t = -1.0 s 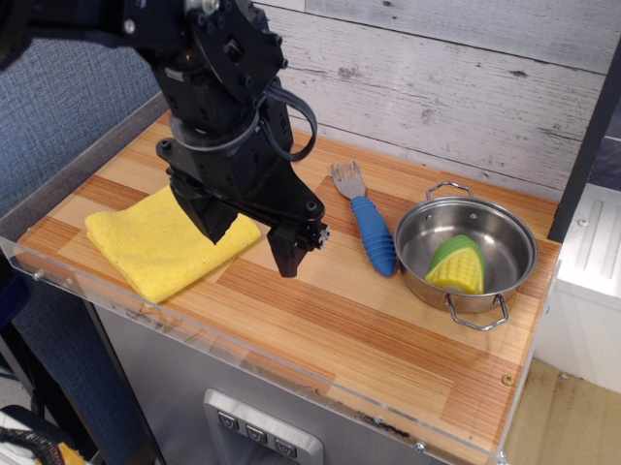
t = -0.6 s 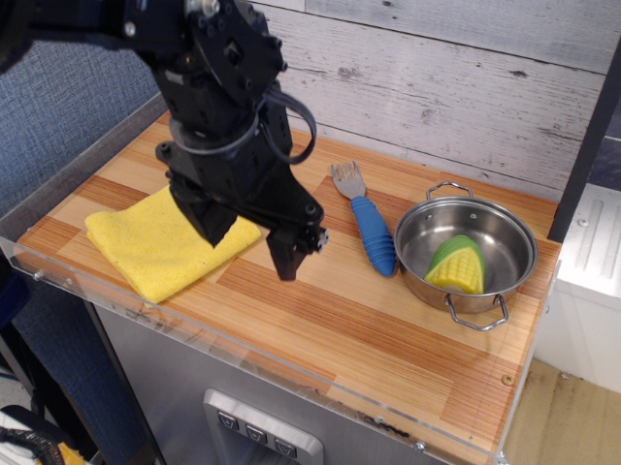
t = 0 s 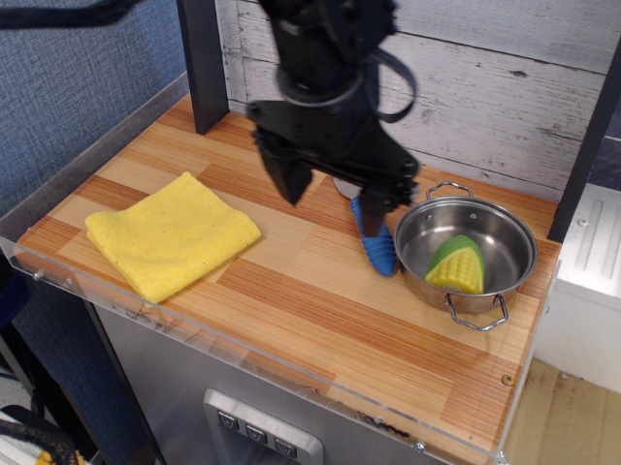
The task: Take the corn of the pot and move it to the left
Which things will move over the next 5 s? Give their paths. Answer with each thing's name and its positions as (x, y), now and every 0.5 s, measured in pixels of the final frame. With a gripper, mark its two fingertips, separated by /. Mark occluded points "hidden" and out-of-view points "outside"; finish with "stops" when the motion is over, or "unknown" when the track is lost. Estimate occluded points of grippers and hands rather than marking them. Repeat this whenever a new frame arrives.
yellow and green toy corn: (457, 266) (457, 266) (457, 266) (459, 267) (469, 272) (460, 280) (459, 258) (403, 195) (328, 132) (255, 125) (212, 130)
steel pot with two handles: (466, 255) (466, 255) (466, 255) (467, 256) (471, 261) (468, 274) stops
black robot gripper: (293, 203)/(372, 235) (362, 238)/(445, 259) (407, 249)/(488, 267) (433, 252)/(507, 269) (446, 262)/(504, 279) (438, 266)/(498, 282) (437, 237)/(500, 255) (383, 176)/(443, 189) (310, 117)/(366, 127) (234, 114)/(288, 120) (188, 119)/(240, 123)

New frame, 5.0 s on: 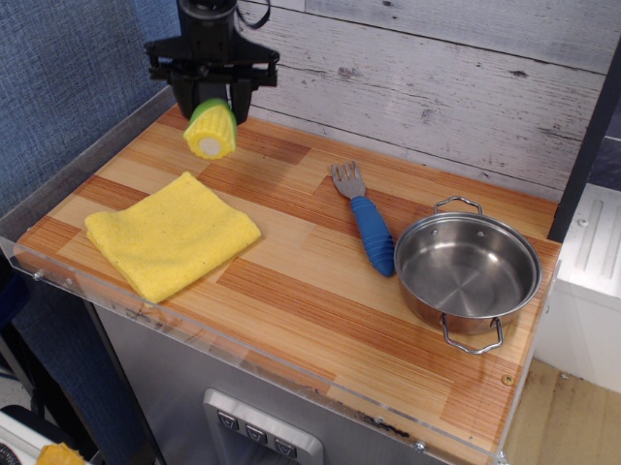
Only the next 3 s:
yellow and green toy corn: (212, 130) (198, 146) (192, 153) stops
black robot gripper: (188, 119)/(240, 123) (174, 136)/(224, 137) (166, 144)/(218, 139) (162, 141)/(223, 136) (168, 120)/(230, 116) (155, 86)/(223, 83) (143, 51)/(216, 49)

